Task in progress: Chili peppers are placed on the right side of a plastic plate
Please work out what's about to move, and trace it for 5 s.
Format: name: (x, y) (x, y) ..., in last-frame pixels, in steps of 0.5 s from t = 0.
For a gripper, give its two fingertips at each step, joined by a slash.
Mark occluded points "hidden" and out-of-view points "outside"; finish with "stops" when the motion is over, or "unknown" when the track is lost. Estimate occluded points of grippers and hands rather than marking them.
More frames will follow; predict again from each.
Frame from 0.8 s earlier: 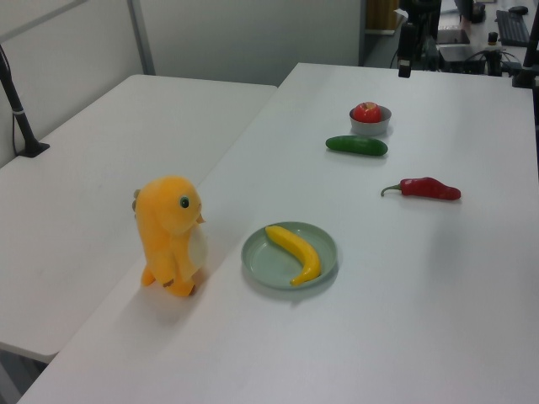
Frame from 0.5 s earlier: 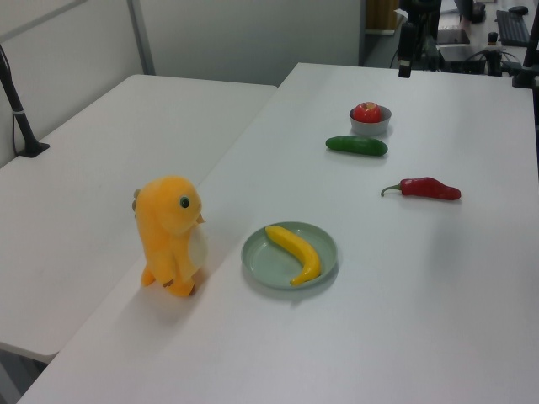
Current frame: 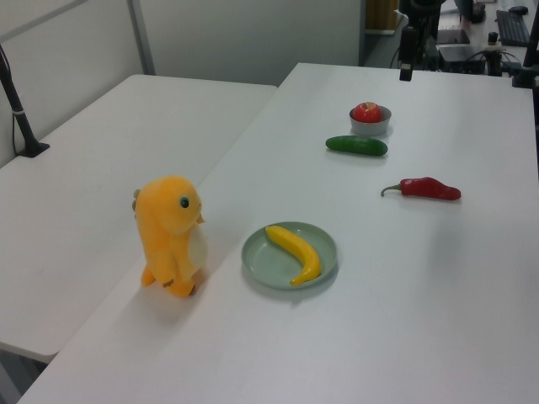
red chili pepper: (427, 189) (427, 189) (427, 189) (427, 189) (427, 188) (425, 182) (416, 153) (378, 137) (336, 159) (315, 197) (312, 210)
gripper: (416, 65)/(405, 80) (422, 93)/(416, 110) (436, 124)/(433, 142) (430, 162)/(427, 182) (432, 171)/(430, 192) (431, 181)/(430, 190) (422, 151)/(420, 159) (392, 113)/(389, 120) (346, 155)/(341, 162) (325, 198)/(319, 206) (322, 207)/(313, 218)

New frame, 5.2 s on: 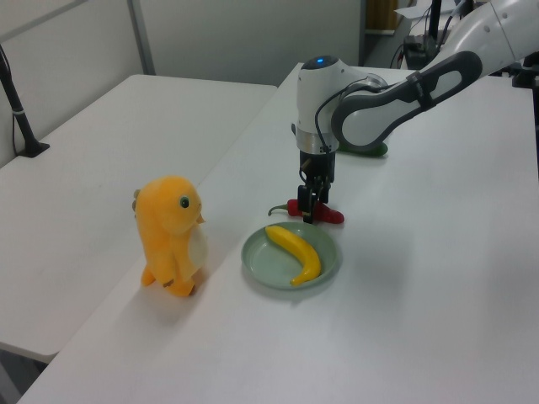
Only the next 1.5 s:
gripper: (324, 202)/(310, 219) (325, 168)/(308, 185) (397, 78)/(379, 94) (447, 46)/(427, 62)

